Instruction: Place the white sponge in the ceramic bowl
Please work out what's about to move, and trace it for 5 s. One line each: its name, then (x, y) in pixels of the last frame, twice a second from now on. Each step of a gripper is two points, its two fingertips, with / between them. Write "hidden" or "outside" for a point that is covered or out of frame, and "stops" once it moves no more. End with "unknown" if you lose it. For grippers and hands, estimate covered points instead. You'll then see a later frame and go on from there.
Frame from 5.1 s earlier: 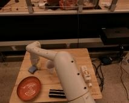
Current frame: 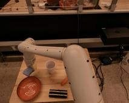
pale blue-gray sponge: (28, 72) (28, 72) (28, 72) (28, 73) (27, 73) (27, 73) (27, 74) (27, 74) (26, 74) stops
robot gripper: (28, 69)/(34, 71) (28, 69)/(34, 71) (27, 69)/(33, 72) (27, 70)/(33, 72) (27, 70)/(33, 72) (27, 70)/(33, 72) (26, 70)/(32, 73) (26, 71)/(32, 73) (26, 71)/(32, 73) stops

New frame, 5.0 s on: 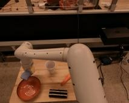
pale blue-gray sponge: (26, 75) (26, 75) (27, 75) (27, 75) (27, 75) (28, 75) (28, 75) (28, 76) (29, 76) stops
robot gripper: (25, 71)/(31, 74) (26, 71)/(32, 74) (26, 72)/(32, 74) (26, 72)/(32, 74) (26, 72)/(33, 74) (27, 72)/(33, 74) (27, 72)/(33, 74) (27, 72)/(33, 74) stops

